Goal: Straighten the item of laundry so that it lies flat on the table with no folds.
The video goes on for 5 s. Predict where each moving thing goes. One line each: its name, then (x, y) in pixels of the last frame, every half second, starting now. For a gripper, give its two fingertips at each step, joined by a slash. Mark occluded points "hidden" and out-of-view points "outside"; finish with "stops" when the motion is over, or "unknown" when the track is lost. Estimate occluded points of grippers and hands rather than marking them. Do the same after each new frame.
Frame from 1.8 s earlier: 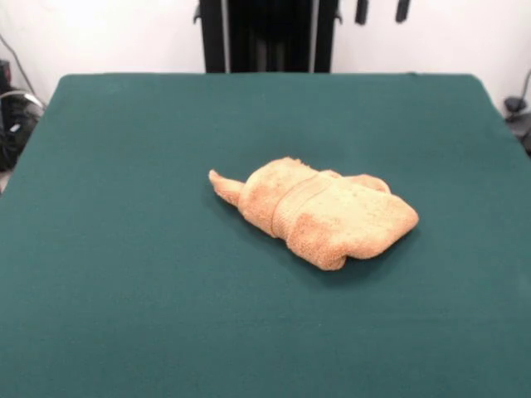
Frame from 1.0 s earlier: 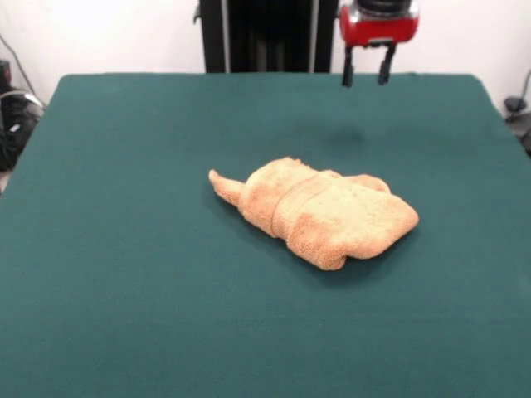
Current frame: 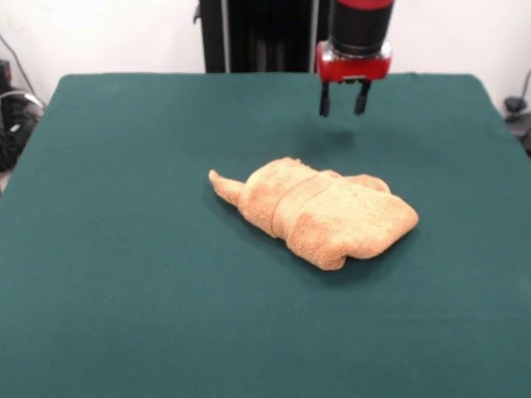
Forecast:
gripper: (356, 112)/(331, 113) (344, 128)/(319, 129) (337, 135)/(312, 136) (336, 135)/(311, 137) (334, 135)/(309, 137) (326, 143)/(301, 144) (321, 155)/(294, 156) (323, 175)/(294, 175) (325, 192)/(297, 193) (325, 191)/(296, 192) (320, 191)/(291, 192)

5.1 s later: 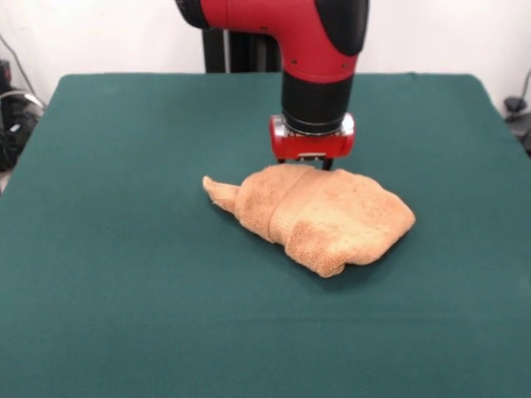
orange towel: (317, 217) (313, 220) (310, 221) (309, 221) (310, 222) (311, 226) (311, 230) (312, 233) (312, 236) (312, 240) (312, 242)
gripper: (318, 191)/(289, 192) (312, 190)/(282, 191) (311, 189)/(280, 189) (315, 186)/(284, 186) (331, 185)/(299, 186) (336, 198)/(303, 198) (335, 209)/(302, 210) (334, 216)/(300, 215) (335, 219)/(301, 219) (338, 225)/(302, 224) (339, 229)/(302, 228)

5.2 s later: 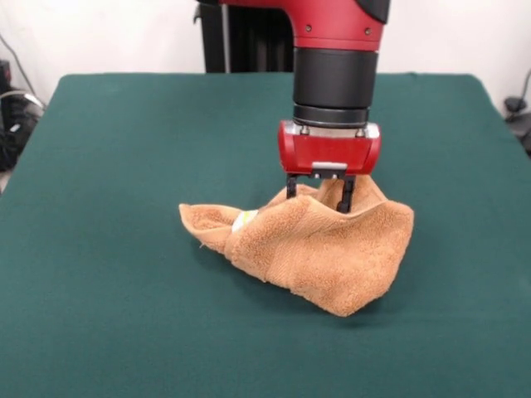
orange towel: (312, 243) (312, 245) (310, 248) (312, 250) (310, 254) (309, 255) (309, 259) (304, 262) (301, 265) (300, 266) (281, 295)
gripper: (339, 230)/(302, 229) (338, 234)/(302, 233) (338, 238)/(301, 237) (344, 248)/(307, 246) (343, 258)/(306, 255) (342, 264)/(305, 261) (341, 270)/(303, 266) (337, 280)/(298, 276) (336, 285)/(297, 281) (335, 288)/(296, 283) (325, 336)/(284, 330)

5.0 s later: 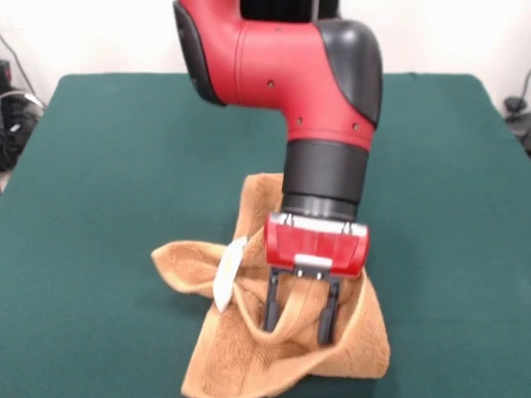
orange towel: (281, 295) (276, 307) (274, 309) (274, 309) (275, 308) (278, 308) (294, 311) (353, 315) (406, 292) (414, 286) (407, 280)
gripper: (322, 347)/(281, 340) (317, 388)/(275, 380) (316, 395)/(274, 387) (317, 395)/(274, 387) (309, 392)/(287, 388) (305, 386)/(305, 386) (319, 370)/(319, 370) (407, 276)/(407, 276) (479, 220)/(479, 220) (451, 219)/(451, 219) (406, 204)/(406, 204)

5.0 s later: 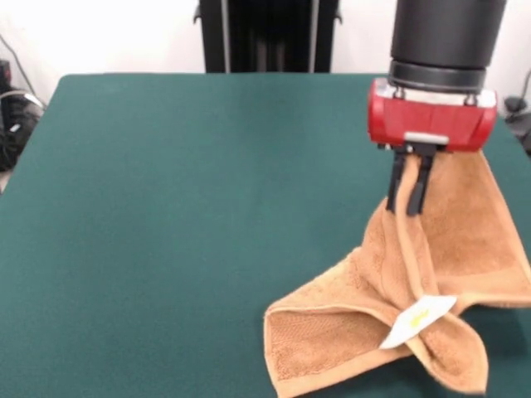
orange towel: (407, 280) (405, 229) (406, 155) (402, 151) (377, 176) (327, 224) (294, 271) (288, 292) (290, 295) stops
gripper: (408, 211)/(408, 211) (426, 111)/(426, 111) (433, 72)/(433, 72) (422, 68)/(422, 68) (402, 82)/(402, 82) (330, 143)/(330, 143) (302, 194)/(302, 194) (315, 218)/(315, 218) (320, 221)/(320, 221) (341, 227)/(301, 217) (343, 223)/(304, 214)

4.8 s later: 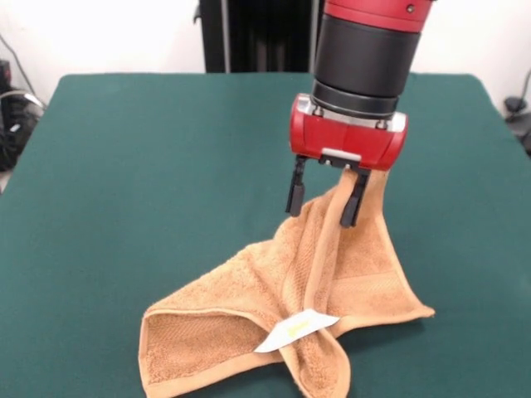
gripper: (342, 224)/(302, 215) (345, 226)/(305, 217) (345, 258)/(306, 250) (341, 288)/(305, 280) (348, 298)/(312, 291) (351, 300)/(314, 293) (345, 301)/(308, 294) (320, 302)/(282, 295) (316, 301)/(278, 295) (318, 304)/(279, 297) (315, 305)/(280, 300)

